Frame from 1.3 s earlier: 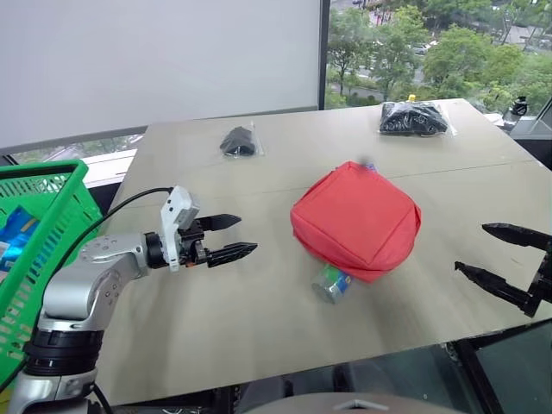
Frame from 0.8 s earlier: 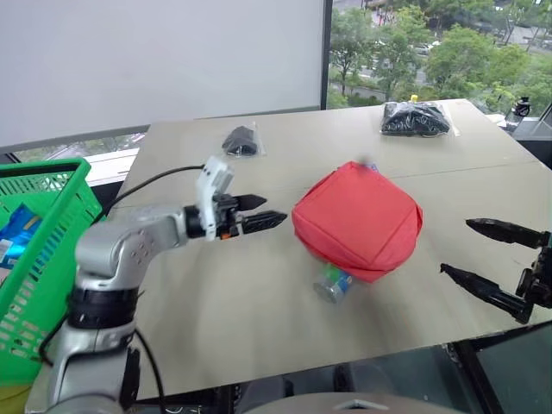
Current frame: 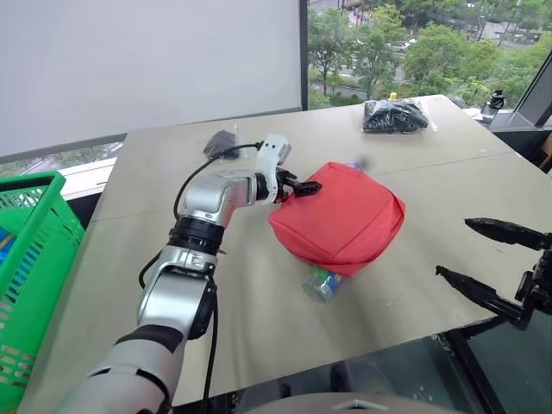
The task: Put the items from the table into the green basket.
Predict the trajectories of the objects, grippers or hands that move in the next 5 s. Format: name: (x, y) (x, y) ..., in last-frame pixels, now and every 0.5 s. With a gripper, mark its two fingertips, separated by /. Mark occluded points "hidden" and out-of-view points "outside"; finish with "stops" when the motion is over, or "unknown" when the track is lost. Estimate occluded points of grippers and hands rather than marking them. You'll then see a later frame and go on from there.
red fabric pouch: (337, 218) (334, 219) (320, 214) (237, 179) (182, 181) (172, 202) (160, 212) (153, 211) (215, 184) (256, 175) (232, 182)
blue and green can: (331, 267) (328, 267) (324, 267) (342, 263) (349, 262) (345, 264) (344, 268) (292, 203) (78, 131) hidden hidden
purple tissue pack: (348, 187) (342, 187) (329, 187) (362, 192) (378, 193) (363, 191) (351, 191) (347, 190) (405, 201) (446, 216) (424, 210)
left gripper: (322, 185)/(309, 189) (316, 206)/(309, 208) (295, 206)/(290, 208) (214, 175)/(211, 180) (197, 219)/(185, 221) (268, 269)/(247, 263) (355, 285)/(332, 272) (306, 215)/(287, 208) (107, 143)/(74, 147) (149, 142)/(116, 140) (295, 164)/(272, 159)
right gripper: (464, 221)/(436, 269) (462, 221)/(433, 269) (448, 218)/(422, 268) (431, 197)/(409, 247) (428, 194)/(407, 242) (438, 218)/(417, 267) (451, 248)/(431, 299) (422, 227)/(406, 281) (362, 170)/(359, 237) (356, 163)/(352, 227) (398, 182)/(379, 230)

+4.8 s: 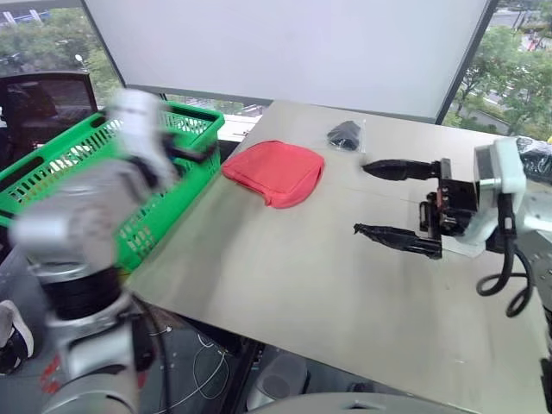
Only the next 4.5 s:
red fabric pouch: (275, 173) (180, 197) (142, 217) (151, 212) (151, 213) (140, 219) (141, 218) (215, 185) (219, 185) (195, 193)
purple tissue pack: (466, 226) (374, 194) (339, 190) (346, 190) (347, 190) (323, 174) (182, 117) (48, 162) (62, 217) hidden
left gripper: (216, 151)/(185, 143) (379, 177)/(363, 175) (388, 172)/(372, 171) (358, 167)/(344, 166) (354, 180)/(342, 175) (335, 185)/(320, 172) (204, 144)/(176, 128) (63, 172)/(26, 156) (121, 195)/(89, 178) (288, 183)/(265, 167)
right gripper: (361, 167)/(354, 228) (439, 198)/(407, 233) (459, 198)/(422, 233) (466, 200)/(431, 233) (464, 205)/(427, 239) (449, 195)/(412, 231) (381, 158)/(351, 203) (331, 146)/(315, 205) (357, 161)/(341, 216) (442, 196)/(412, 224)

